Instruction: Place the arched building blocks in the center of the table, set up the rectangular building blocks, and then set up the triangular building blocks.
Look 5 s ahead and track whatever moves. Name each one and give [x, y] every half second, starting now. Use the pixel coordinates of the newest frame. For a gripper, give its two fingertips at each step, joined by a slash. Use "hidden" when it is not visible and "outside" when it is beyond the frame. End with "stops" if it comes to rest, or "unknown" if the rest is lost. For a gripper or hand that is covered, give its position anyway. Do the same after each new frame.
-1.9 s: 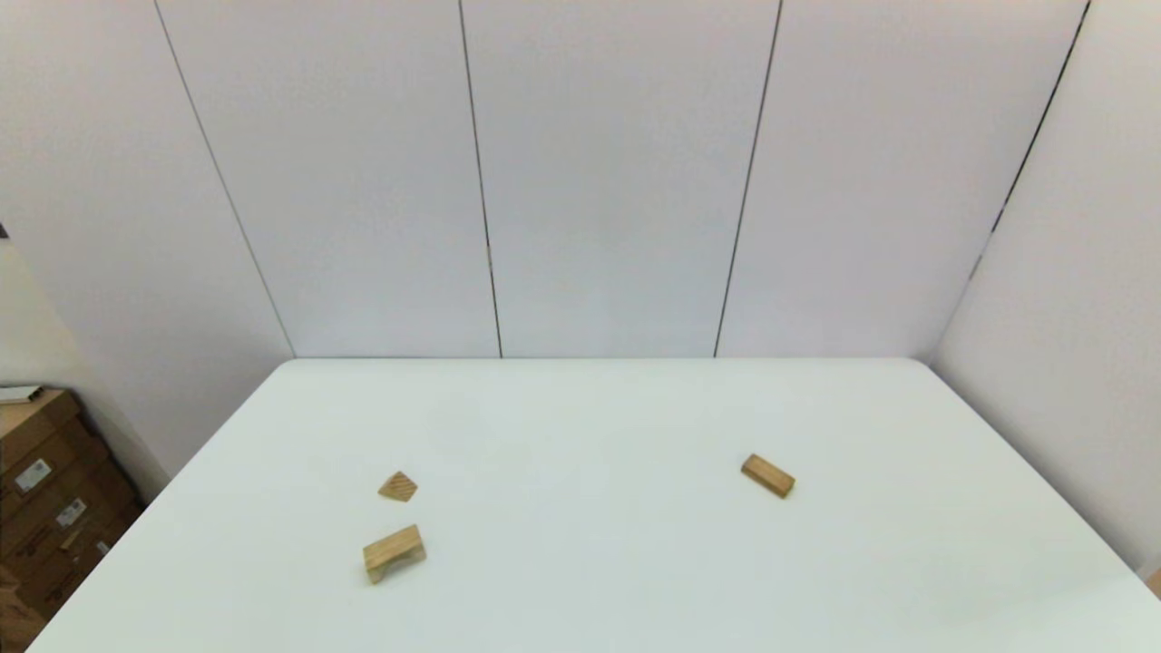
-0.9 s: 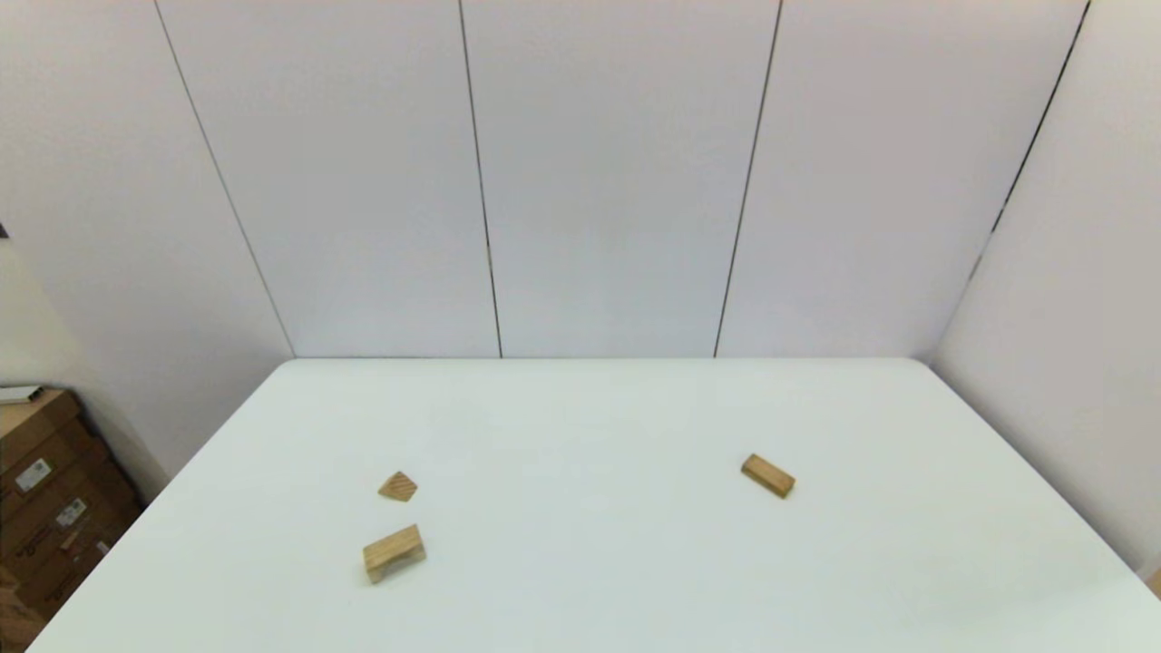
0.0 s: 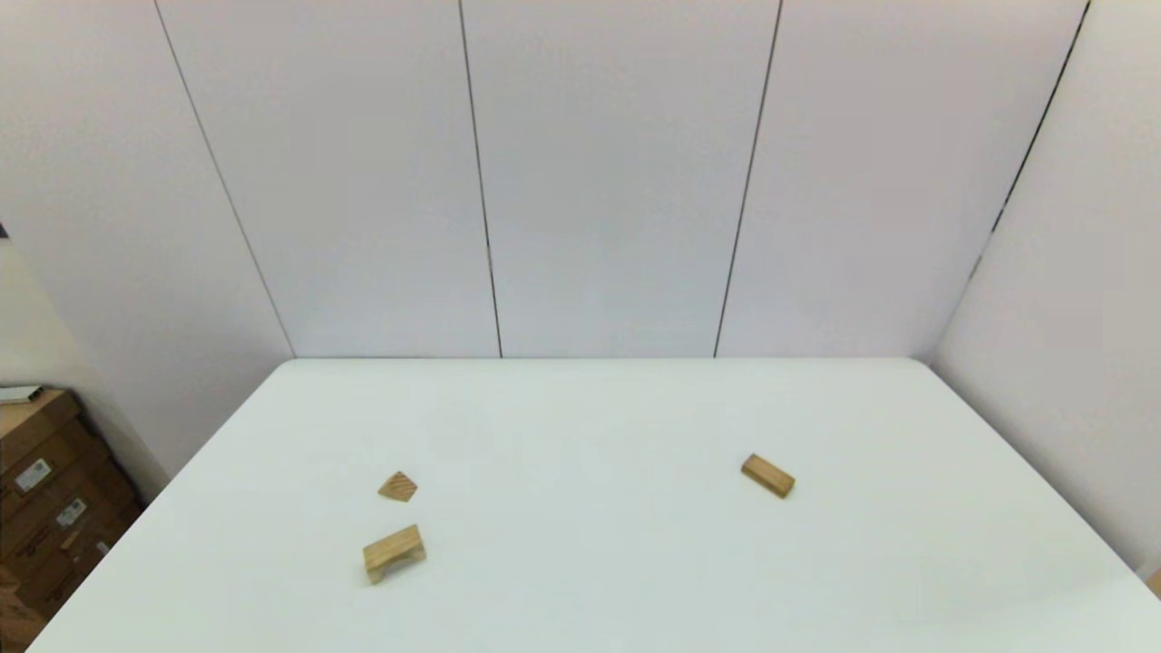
robot's left gripper: outside outside outside [61, 535]/[177, 572] [211, 494]/[292, 530] [285, 496]/[335, 552] [348, 497]/[381, 554] [378, 511]/[408, 566] [369, 522]/[398, 579] [373, 528]/[398, 576] [386, 541]/[393, 554]

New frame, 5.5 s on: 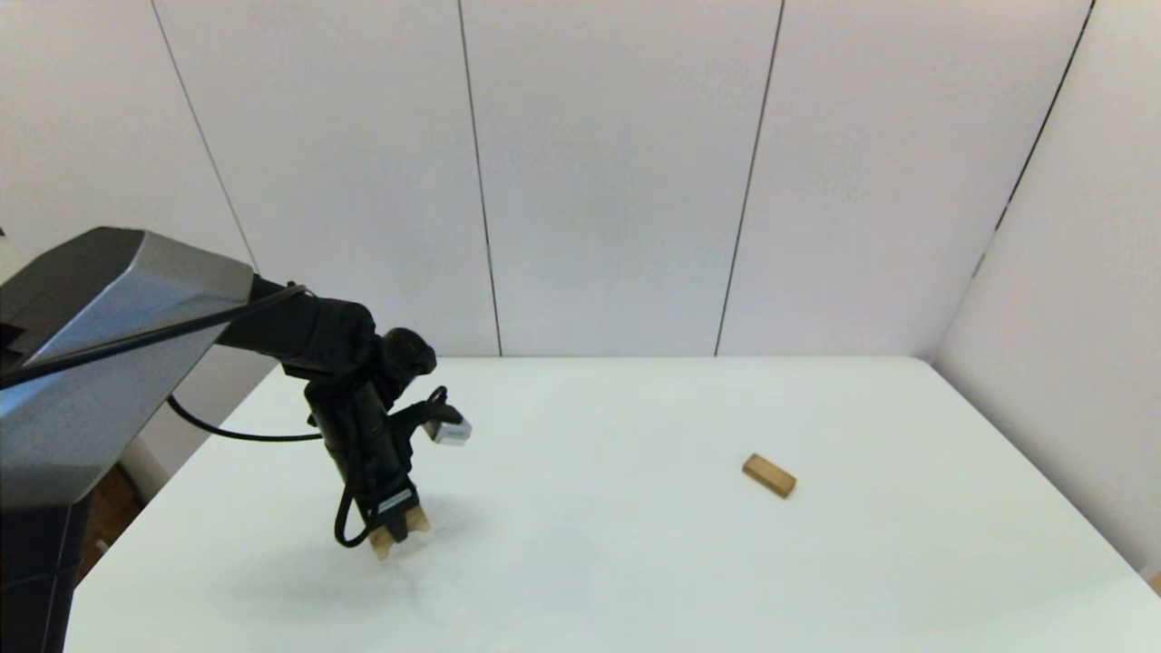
arched wooden block: [399, 530] [484, 478] [564, 484] [578, 532] [582, 546] [579, 549] [590, 551] [593, 546] stops
robot's left gripper: [392, 522]/[399, 536] [482, 469]/[488, 486] [555, 477]/[560, 496] [574, 523]/[574, 544] [580, 537]/[579, 557] [575, 538]/[573, 558] [585, 538]/[584, 558] [590, 533]/[590, 553] [591, 534]/[590, 554] [584, 526]/[582, 546] [583, 527]/[581, 548]

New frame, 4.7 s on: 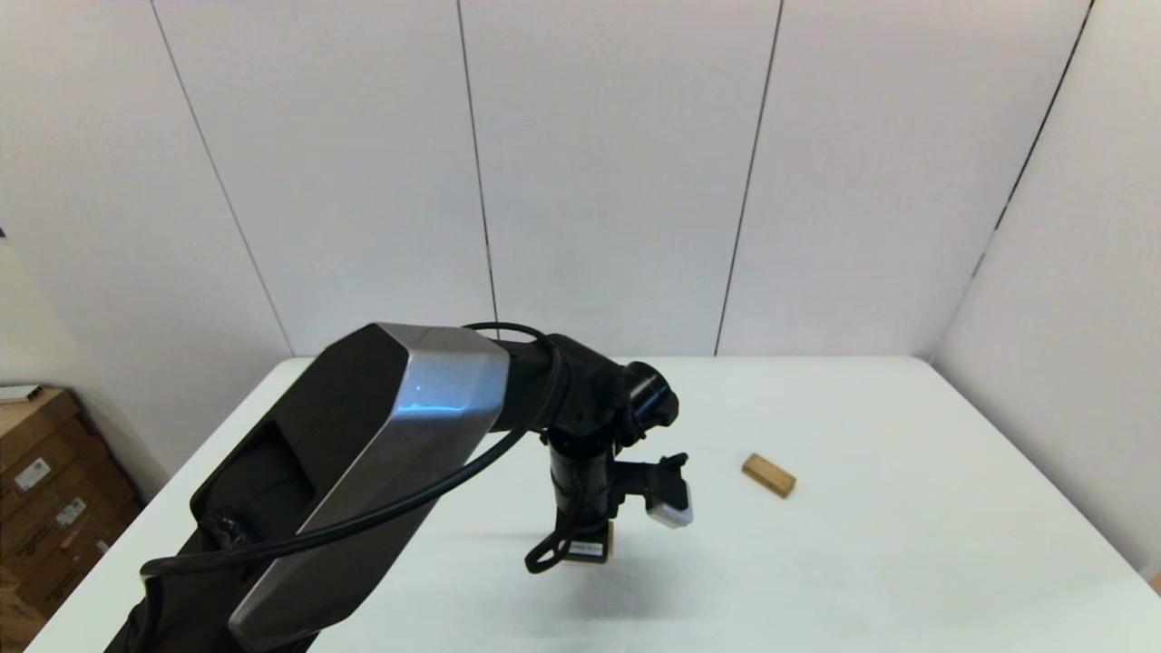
robot's left gripper: [583, 526]/[582, 546] [583, 528]/[581, 548] [583, 523]/[581, 553] [584, 503]/[581, 566] [525, 386]/[535, 458] [235, 247]/[297, 324] outside outside outside outside outside

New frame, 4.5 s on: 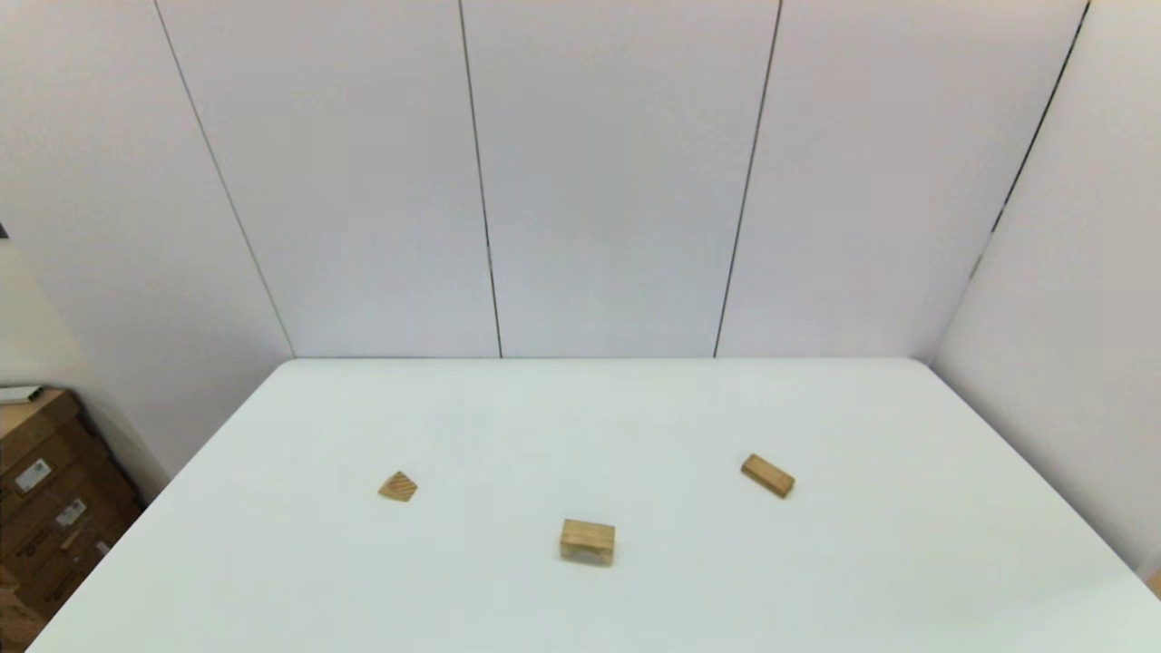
robot's right gripper: outside outside outside outside outside outside outside outside [1120, 646]/outside [1002, 568]/[1105, 536] [884, 545]/[969, 518]

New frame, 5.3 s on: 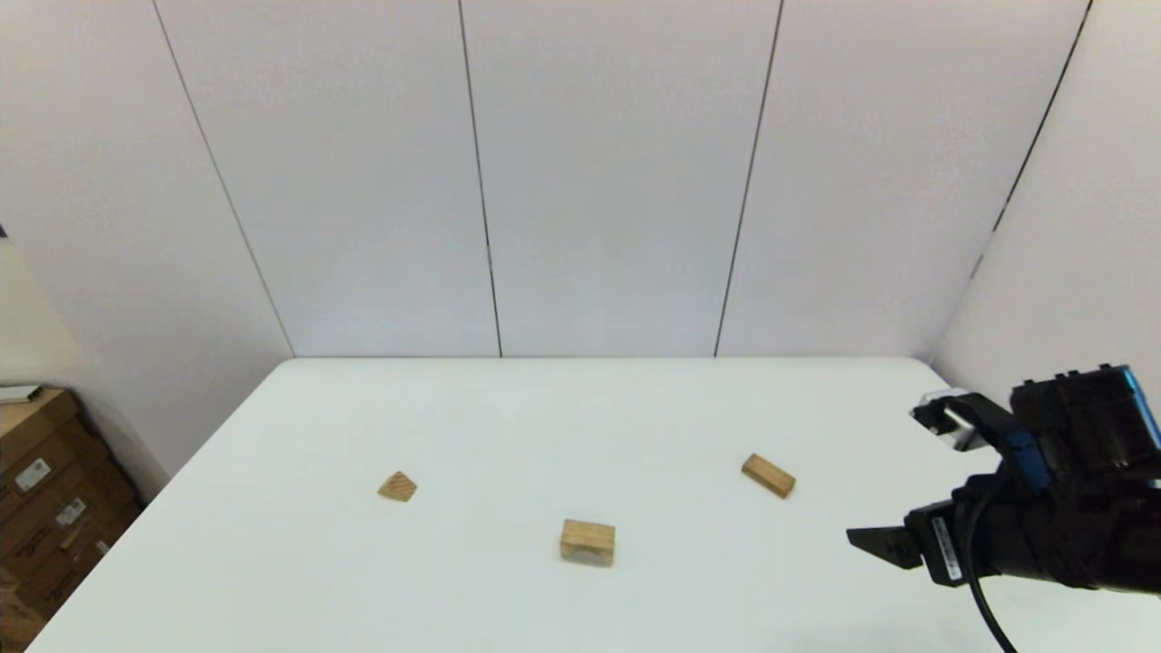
robot's right gripper: [846, 537]/[924, 513] [816, 537]/[874, 497] [785, 508]/[832, 467] [756, 497]/[799, 461] [745, 490]/[787, 456] [752, 494]/[789, 457] [754, 502]/[789, 462] [747, 500]/[781, 460] [745, 497]/[779, 458] [747, 495]/[781, 455] [755, 502]/[786, 458]

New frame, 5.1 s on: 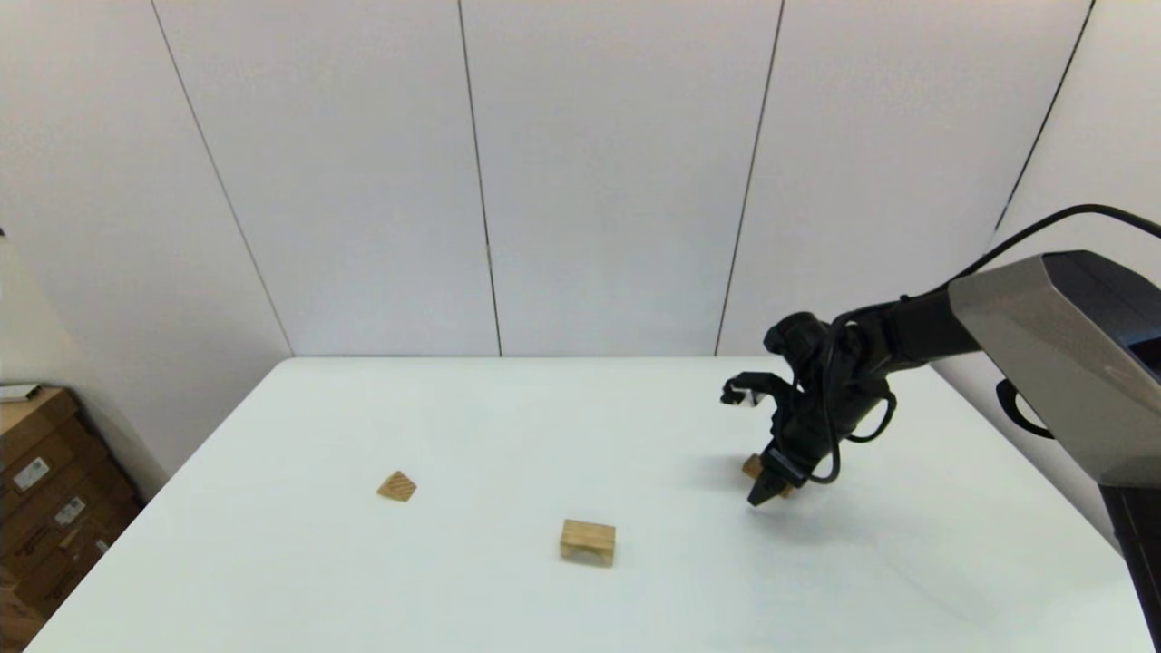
rectangular wooden block: [767, 475] [766, 476] [764, 478] [765, 475] [756, 458] [721, 462] [642, 510] [612, 545] [600, 552] [589, 548] [582, 541]
robot's right gripper: [755, 502]/[786, 459] [754, 503]/[785, 461] [764, 488]/[774, 474] [766, 485]/[773, 476] [766, 451]/[773, 440] [719, 478]/[722, 461] [640, 527]/[641, 505] [612, 560]/[611, 538] [610, 569]/[611, 549] [594, 565]/[598, 545] [583, 553]/[587, 534]

